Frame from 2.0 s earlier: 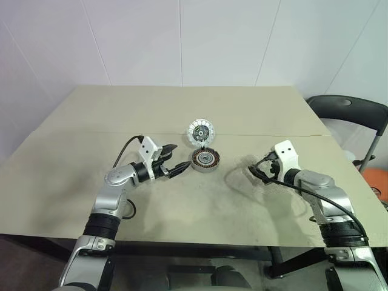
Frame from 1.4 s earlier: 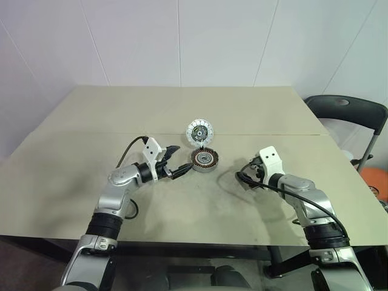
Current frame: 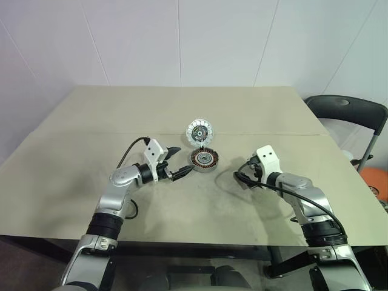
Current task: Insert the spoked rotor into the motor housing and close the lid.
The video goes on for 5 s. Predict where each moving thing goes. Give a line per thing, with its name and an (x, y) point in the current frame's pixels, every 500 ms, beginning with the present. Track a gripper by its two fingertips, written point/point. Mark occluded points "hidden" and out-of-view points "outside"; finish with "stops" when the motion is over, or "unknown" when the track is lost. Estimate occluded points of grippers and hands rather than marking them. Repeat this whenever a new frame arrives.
left gripper: (181, 149)/(195, 165) (183, 150)/(196, 167) (184, 151)/(197, 168) (185, 152)/(198, 169) (186, 153)/(199, 171) (182, 153)/(194, 171) (171, 152)/(183, 169) (175, 154)/(189, 170) stops
right gripper: (247, 165)/(235, 173) (248, 164)/(237, 172) (249, 162)/(239, 170) (249, 161)/(240, 168) (248, 160)/(240, 166) (239, 156)/(232, 162) (218, 145)/(213, 152) (204, 146)/(200, 152) (205, 149)/(202, 157) stops

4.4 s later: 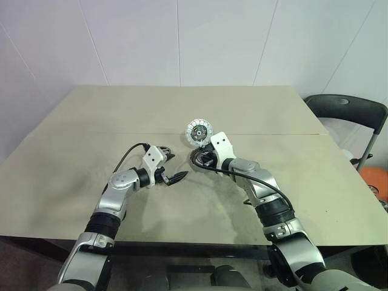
motor housing with copper coils: (205, 160) (205, 160) (205, 160) (205, 159) (206, 159) (218, 159) (222, 159) (219, 156) (214, 153) stops
round silver lid: (199, 133) (199, 133) (199, 133) (204, 133) (206, 133) (199, 148) (199, 155) (204, 159) (209, 161) stops
spoked rotor: (162, 153) (162, 153) (162, 153) (162, 153) (162, 153) (162, 153) (162, 153) (160, 154) (158, 154) (155, 155) (153, 155)
right gripper: (203, 150)/(200, 158) (203, 150)/(200, 158) (203, 150)/(200, 158) (202, 150)/(198, 157) (203, 150)/(200, 158) (216, 150)/(213, 157) (220, 150)/(217, 157) (214, 147)/(211, 154) (207, 144)/(203, 150) (210, 144)/(207, 150) (213, 144)/(210, 151)

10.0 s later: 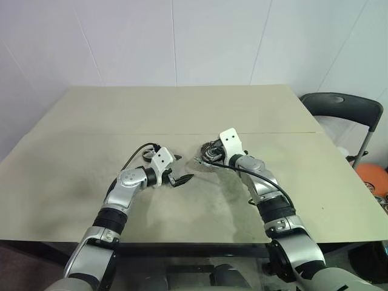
spoked rotor: (153, 155) (153, 155) (155, 155) (158, 154) (158, 153) (158, 147) (160, 140) (163, 136) stops
left gripper: (182, 157)/(194, 175) (181, 156)/(194, 174) (153, 153)/(171, 156) (157, 147)/(161, 145) (157, 147)/(161, 143) (154, 147)/(158, 142) (156, 142)/(159, 138) stops
right gripper: (213, 145)/(209, 152) (212, 144)/(208, 151) (216, 144)/(211, 152) (218, 144)/(213, 152) (218, 144)/(213, 152) (221, 145)/(215, 152) (224, 146)/(218, 153) (230, 148)/(226, 154) (226, 153)/(222, 162) (222, 154)/(218, 164) (222, 154)/(218, 164)

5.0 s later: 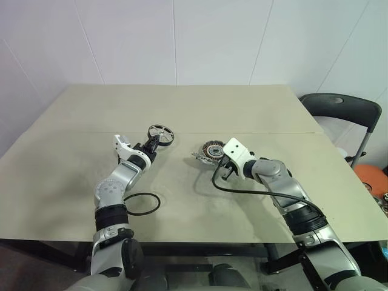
motor housing with copper coils: (214, 152) (215, 151) (217, 151) (223, 150) (216, 155) (206, 169) (197, 162) (201, 160) stops
round silver lid: (206, 159) (206, 164) (204, 157) (199, 152) (193, 155) (180, 175) (169, 156) (176, 150) stops
spoked rotor: (161, 135) (163, 136) (164, 136) (165, 136) (164, 135) (139, 109) (156, 98) (164, 101) (181, 115) (184, 129) (196, 141)
left gripper: (156, 139)/(159, 135) (158, 140)/(161, 136) (159, 139)/(162, 135) (160, 139)/(163, 136) (160, 139)/(163, 135) (133, 115)/(136, 111) (150, 104)/(153, 99) (158, 106)/(161, 102) (174, 119)/(177, 115) (178, 133)/(181, 129) (189, 145)/(192, 141)
right gripper: (222, 154)/(218, 164) (222, 152)/(218, 162) (221, 152)/(217, 161) (221, 153)/(216, 164) (217, 155)/(213, 165) (207, 168)/(203, 178) (195, 160)/(192, 168) (195, 154)/(192, 162) (201, 150)/(198, 158) (207, 150)/(202, 158) (208, 150)/(204, 158)

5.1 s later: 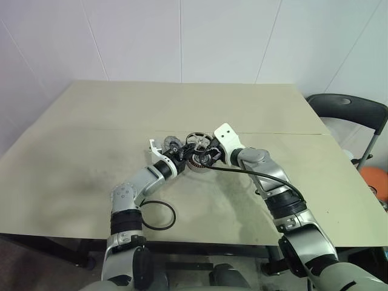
round silver lid: (174, 149) (175, 149) (176, 149) (178, 146) stops
spoked rotor: (199, 144) (199, 151) (201, 154) (203, 155) (205, 156) (206, 156) (206, 156) (203, 156) stops
left gripper: (192, 147)/(195, 144) (193, 155)/(196, 151) (196, 159)/(199, 155) (195, 155)/(199, 152) (193, 150)/(197, 149) (193, 133)/(199, 134) (195, 122)/(203, 123) (189, 129)/(196, 129) (187, 130)/(195, 130) (186, 128)/(193, 129) (185, 126)/(193, 128)
right gripper: (209, 150)/(204, 158) (210, 150)/(205, 158) (211, 150)/(206, 158) (211, 150)/(207, 158) (212, 150)/(207, 158) (212, 150)/(207, 158) (209, 150)/(205, 158) (206, 152)/(202, 160) (198, 152)/(194, 160) (200, 154)/(196, 163) (204, 153)/(200, 162)

